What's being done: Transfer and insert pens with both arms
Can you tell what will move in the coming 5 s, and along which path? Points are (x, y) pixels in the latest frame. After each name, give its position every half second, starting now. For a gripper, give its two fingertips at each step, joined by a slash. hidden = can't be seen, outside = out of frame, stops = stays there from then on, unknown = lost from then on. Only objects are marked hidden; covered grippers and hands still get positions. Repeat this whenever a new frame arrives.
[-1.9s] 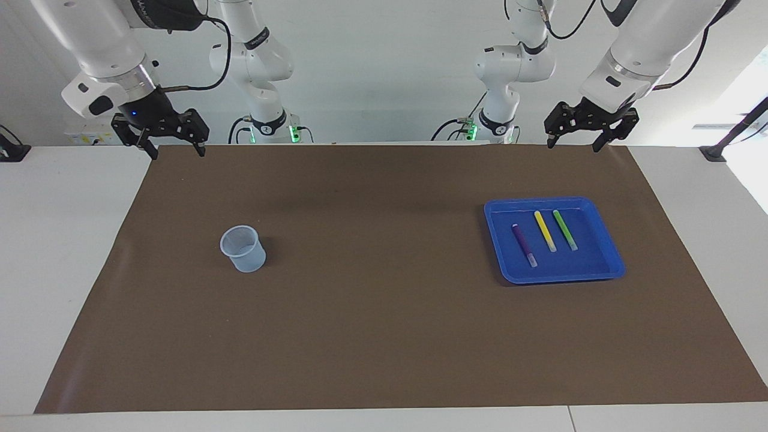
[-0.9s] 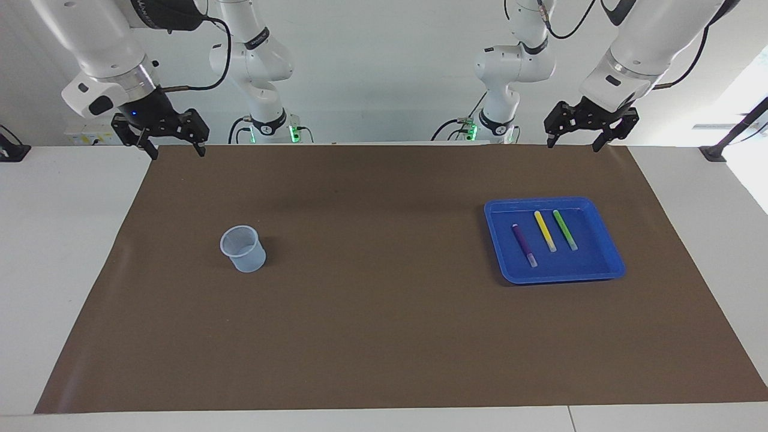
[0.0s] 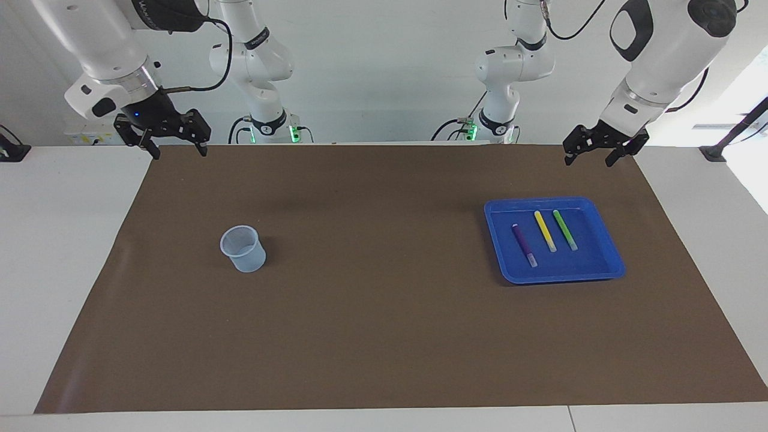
green pen: (565, 230) (565, 230) (565, 230) (565, 230) (565, 230) (565, 230) (567, 230) (568, 229) (575, 227) (581, 223) (523, 201)
robot's left gripper: (573, 164)/(611, 165) (575, 191)/(609, 193) (565, 214)/(596, 216) (563, 222)/(594, 224) (561, 232)/(589, 233) (560, 235)/(583, 236) (565, 236)/(576, 237) (568, 237)/(573, 237) (571, 237)/(576, 237) (580, 226)/(585, 225) (521, 208)/(524, 205)
robot's right gripper: (159, 156)/(203, 153) (160, 156)/(204, 153) (161, 156)/(205, 152) (168, 157)/(212, 152) (199, 160)/(238, 150) (214, 160)/(249, 148) (217, 159)/(251, 148) (217, 161)/(251, 149) (219, 161)/(253, 148) (221, 160)/(255, 148) (238, 163)/(268, 149)

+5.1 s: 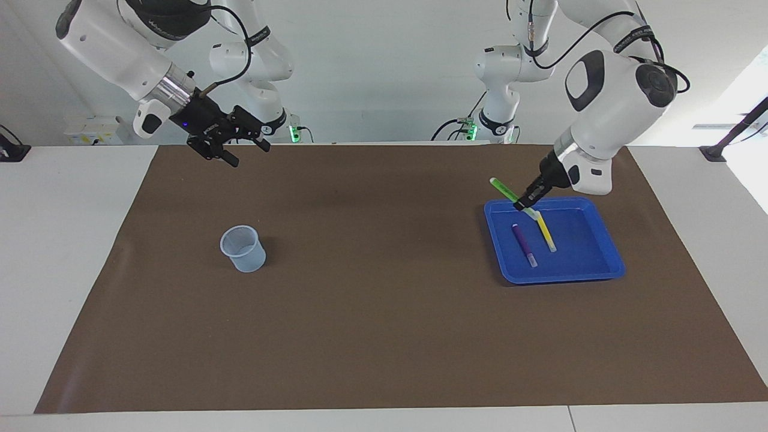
green pen: (515, 198) (436, 176) (401, 172) (388, 168) stops
robot's left gripper: (510, 204)/(513, 200) (446, 185)/(446, 179) (407, 180)/(406, 175) (396, 176)/(394, 170) stops
robot's right gripper: (242, 164)/(271, 150) (270, 157)/(292, 143) (307, 157)/(328, 140) (351, 161)/(374, 145) (367, 172)/(391, 156) (372, 170)/(393, 156) (374, 173)/(391, 162) (375, 173)/(392, 162) (374, 173)/(390, 162) (376, 172)/(387, 165) (378, 172)/(383, 169)

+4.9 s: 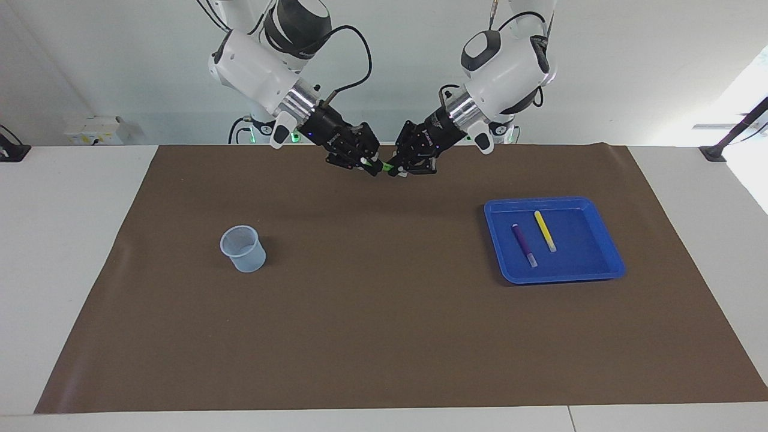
green pen: (384, 167) (382, 168) (316, 191) (256, 208) (243, 231) (242, 247) (246, 256) stops
yellow pen: (545, 232) (545, 232) (545, 232) (545, 232) (545, 232) (545, 232) (545, 232) (545, 232) (546, 232) (555, 227) (540, 213)
robot's left gripper: (391, 174)/(389, 168) (399, 182)/(388, 156) (424, 190)/(419, 160) (467, 194)/(474, 171) (523, 199)/(546, 187) (546, 215)/(577, 214) (541, 231)/(570, 233) (538, 239)/(562, 240) (547, 241)/(552, 241) (551, 239)/(556, 239) (546, 225)/(551, 224)
robot's right gripper: (378, 172)/(383, 169) (376, 173)/(381, 169) (315, 198)/(322, 194) (246, 217)/(254, 214) (238, 240)/(245, 237) (237, 246)/(244, 244) (222, 240)/(255, 227) (244, 187)/(278, 168) (291, 169)/(318, 158) (322, 170)/(348, 161) (324, 169)/(346, 162)

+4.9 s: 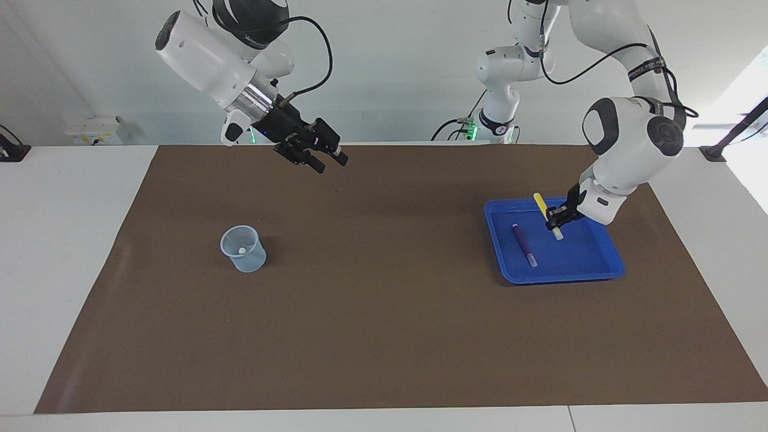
yellow pen: (548, 216) (489, 197) (431, 187) (401, 183) stops
robot's left gripper: (551, 228)/(556, 226) (496, 207)/(498, 203) (439, 199)/(439, 193) (411, 192)/(409, 187) stops
robot's right gripper: (325, 169)/(345, 162) (331, 168)/(353, 160) (356, 165)/(378, 156) (376, 167)/(398, 158) (376, 171)/(394, 163) (375, 173)/(391, 166) (375, 177)/(389, 171) (375, 177)/(389, 172) (373, 180)/(387, 174) stops

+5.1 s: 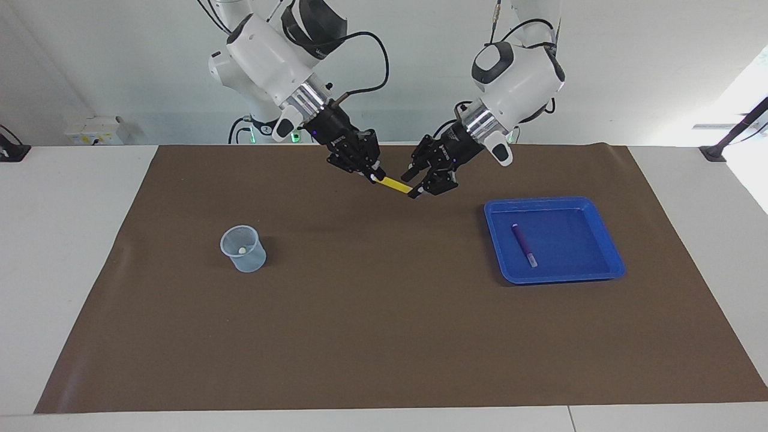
yellow pen: (395, 185) (332, 202) (255, 216) (245, 239) (240, 247) (245, 248) stops
purple pen: (524, 245) (524, 245) (524, 245) (524, 245) (524, 245) (524, 245) (524, 245) (527, 242) (532, 238) (537, 233) (526, 200)
robot's left gripper: (411, 195)/(405, 181) (447, 204)/(441, 177) (505, 206)/(513, 186) (518, 213)/(546, 207) (514, 236)/(543, 234) (512, 240)/(538, 239) (514, 243)/(538, 243) (515, 246)/(537, 246) (521, 248)/(526, 248) (535, 235)/(541, 235) (525, 198)/(529, 196)
robot's right gripper: (377, 180)/(383, 178) (326, 197)/(332, 194) (243, 211)/(251, 209) (239, 238)/(246, 235) (232, 244)/(239, 241) (223, 239)/(253, 228) (231, 174)/(268, 156) (260, 166)/(291, 154) (267, 164)/(299, 153) (269, 165)/(301, 153) (281, 167)/(309, 155)

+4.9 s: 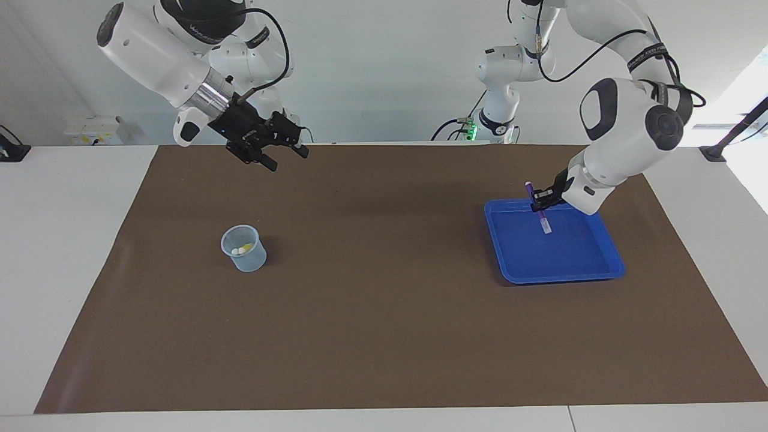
purple pen: (539, 208) (492, 179) (425, 182) (400, 179) (399, 179) (393, 177) (389, 176) stops
robot's left gripper: (535, 208)/(540, 207) (476, 179)/(478, 175) (424, 188)/(423, 182) (402, 184)/(400, 178) (400, 184)/(397, 178) (392, 182)/(390, 176) (390, 181)/(387, 176) (390, 182)/(387, 176) (390, 182)/(388, 177) (389, 182)/(386, 176) (394, 189)/(386, 167)
robot's right gripper: (278, 167)/(307, 155) (294, 164)/(320, 154) (313, 161)/(339, 152) (343, 167)/(370, 157) (355, 167)/(381, 157) (361, 171)/(387, 160) (364, 175)/(385, 166) (366, 177)/(382, 169) (366, 178)/(381, 171) (371, 178)/(376, 176) (362, 180)/(367, 178)

